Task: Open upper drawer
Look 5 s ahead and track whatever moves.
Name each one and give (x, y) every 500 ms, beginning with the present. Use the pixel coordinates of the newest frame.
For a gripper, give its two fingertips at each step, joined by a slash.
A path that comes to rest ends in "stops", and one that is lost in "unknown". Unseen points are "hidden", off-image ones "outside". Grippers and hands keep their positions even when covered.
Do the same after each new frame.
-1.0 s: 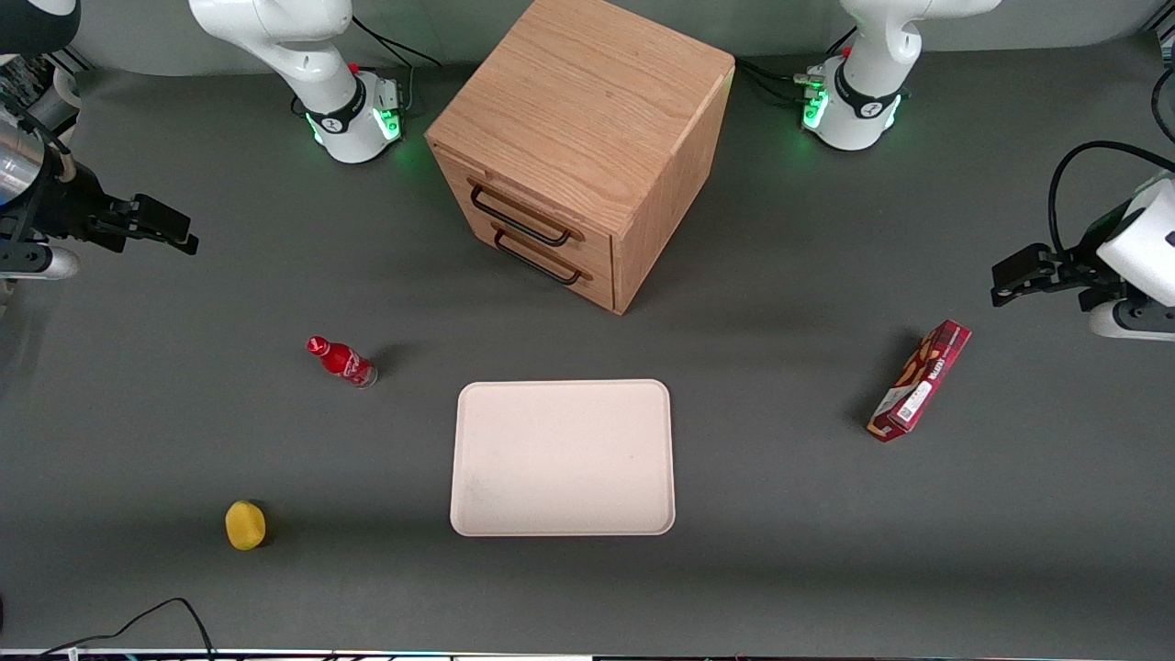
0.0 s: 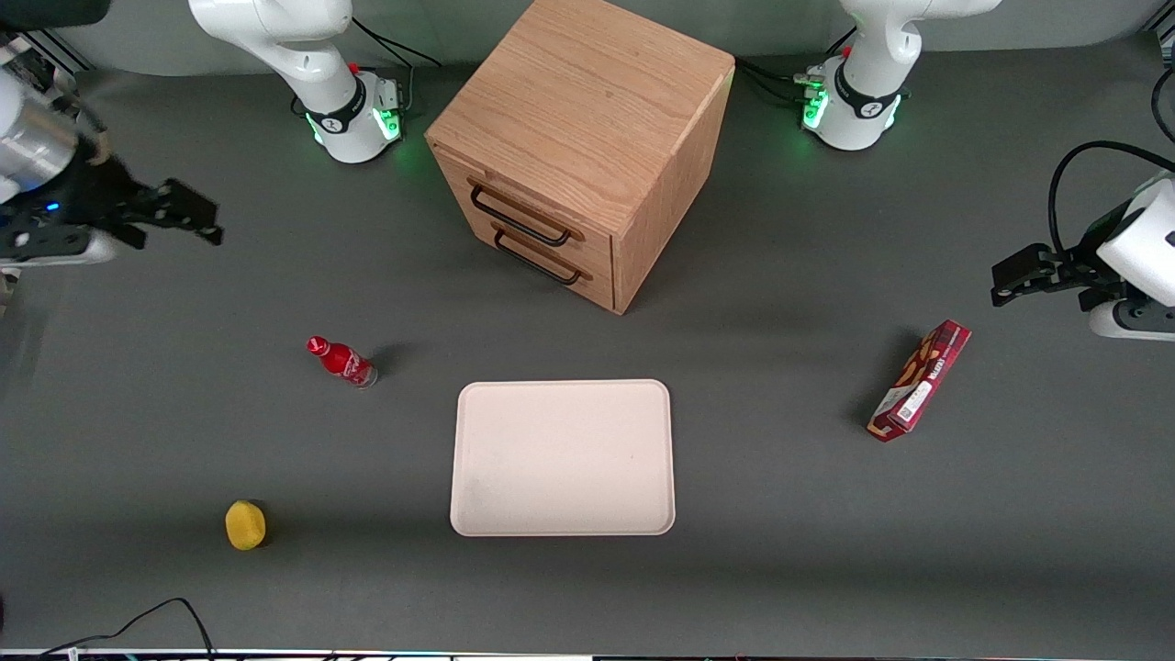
wooden upper drawer with black handle: (569, 152) (569, 152) (569, 152) (569, 152) (569, 152) (569, 152) (569, 152) (563, 163) (555, 179) (544, 197) (525, 223)
gripper: (146, 243)/(216, 241) (287, 205)/(354, 181) (367, 237)/(409, 182) (437, 260)/(468, 204) (478, 265)/(506, 213) (498, 262)/(525, 213) (498, 265)/(526, 217) (491, 273)/(519, 226) (478, 291)/(508, 244) (462, 319)/(492, 272) (440, 349)/(469, 300)

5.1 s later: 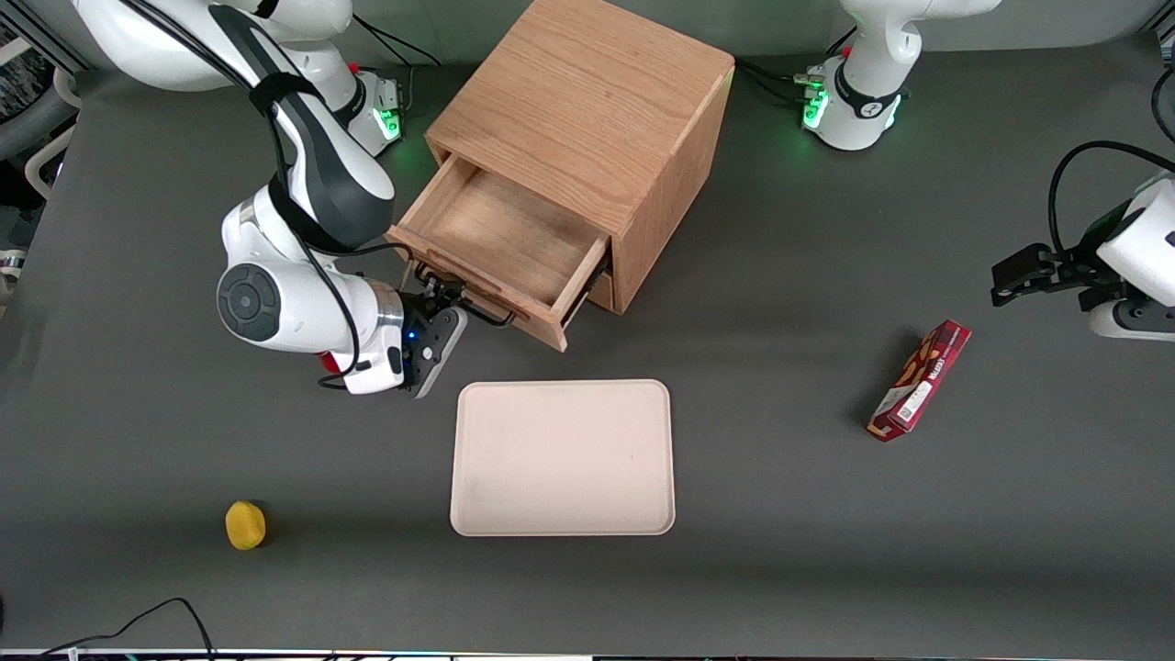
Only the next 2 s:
wooden upper drawer with black handle: (523, 226) (508, 248) (501, 257) (495, 265) (489, 273)
gripper: (439, 352)/(467, 302) (427, 378)/(455, 328) (400, 405)/(428, 354) (391, 402)/(418, 349) (328, 340)/(379, 293)

